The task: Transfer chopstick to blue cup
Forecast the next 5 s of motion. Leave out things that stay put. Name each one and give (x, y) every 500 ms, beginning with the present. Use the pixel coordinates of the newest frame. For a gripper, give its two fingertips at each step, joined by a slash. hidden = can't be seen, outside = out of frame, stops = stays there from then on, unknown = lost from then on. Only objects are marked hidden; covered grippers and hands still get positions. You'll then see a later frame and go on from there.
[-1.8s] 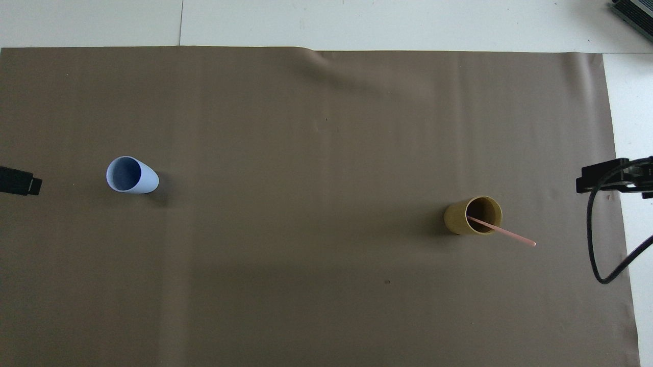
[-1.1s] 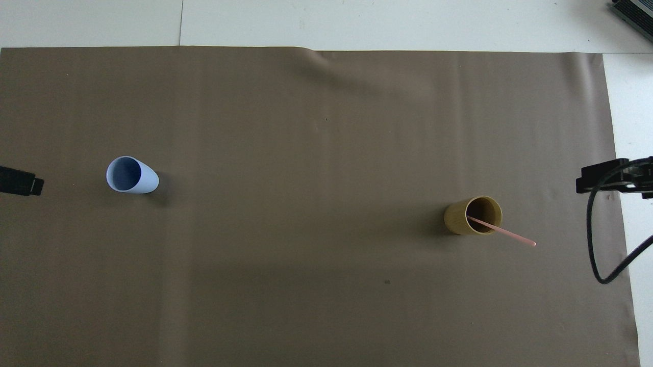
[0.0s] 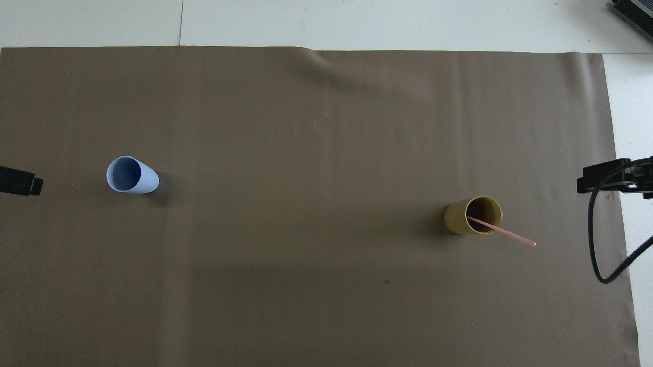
robot's left gripper: (32, 186)/outside (33, 186)/outside (33, 186)/outside (33, 186)/outside (33, 186)/outside (33, 186)/outside (33, 186)/outside (33, 181)/outside (38, 169)/outside (78, 157)/(22, 149) (91, 159)/(41, 154)

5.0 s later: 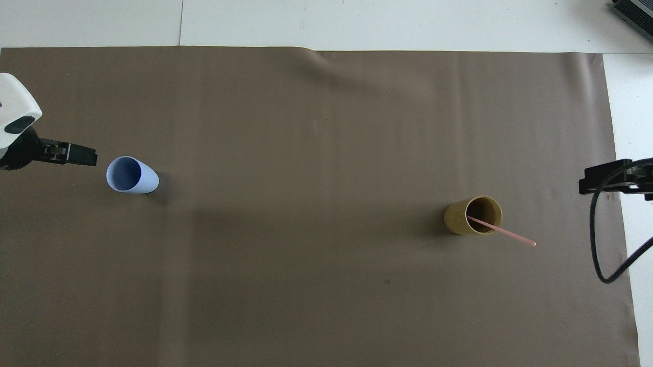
blue cup: (133, 175) (133, 175) (133, 175) (133, 175) (134, 175) (154, 171) (233, 185) (318, 209) (338, 216) (337, 220) (332, 223)
robot's left gripper: (90, 158)/(39, 153) (105, 160)/(61, 158) (118, 169)/(79, 169) (120, 173)/(107, 174) (115, 174)/(112, 175) (126, 171)/(123, 171) (220, 185)/(218, 185) (302, 210)/(300, 210) (326, 217)/(324, 217) (321, 220)/(319, 220) (325, 215)/(300, 219)
robot's right gripper: (647, 192)/(585, 187) (647, 192)/(585, 187) (647, 195)/(585, 190) (648, 199)/(586, 193) (648, 198)/(586, 193) (648, 198)/(586, 193) (649, 198)/(587, 193) (622, 197)/(567, 205) (566, 207)/(529, 230) (522, 220)/(492, 248) (528, 226)/(502, 251)

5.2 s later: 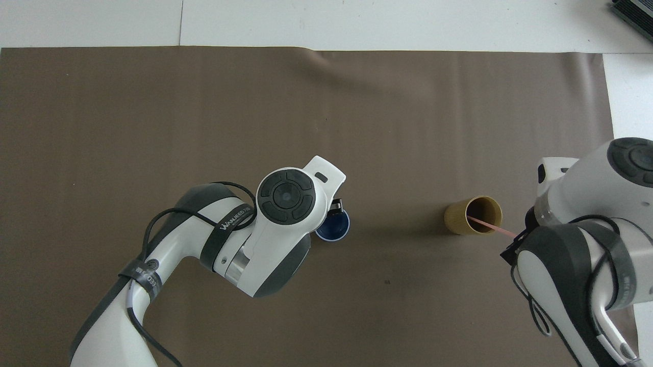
pink chopstick: (498, 229) (498, 229) (498, 229) (507, 227) (534, 234) (496, 239) (412, 245) (367, 244) hidden hidden hidden
robot's left gripper: (326, 209)/(290, 215) (271, 189)/(226, 191) (182, 170)/(129, 166) (76, 166)/(17, 159) (55, 176)/outside (56, 181)/outside (56, 181)/outside (56, 181)/outside stops
robot's right gripper: (533, 233)/(509, 255) (531, 241)/(518, 253) (525, 245)/(522, 248) (543, 245)/(540, 248) (588, 260)/(585, 263) (538, 268)/(533, 271) (439, 282)/(434, 283) (366, 282)/(361, 283) (350, 277)/(345, 278) (351, 274)/(347, 275) (355, 270)/(341, 273)

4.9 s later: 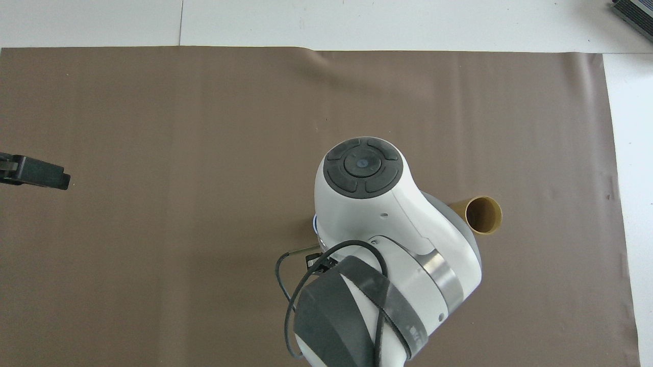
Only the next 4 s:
robot's right gripper: (352, 272)/(344, 273) (371, 264)/(326, 273) (402, 222)/(350, 229) (440, 189)/(384, 193) (492, 178)/(428, 177) (606, 176)/(538, 159) outside/(589, 176) (646, 191)/(586, 182) (643, 185)/(583, 181)

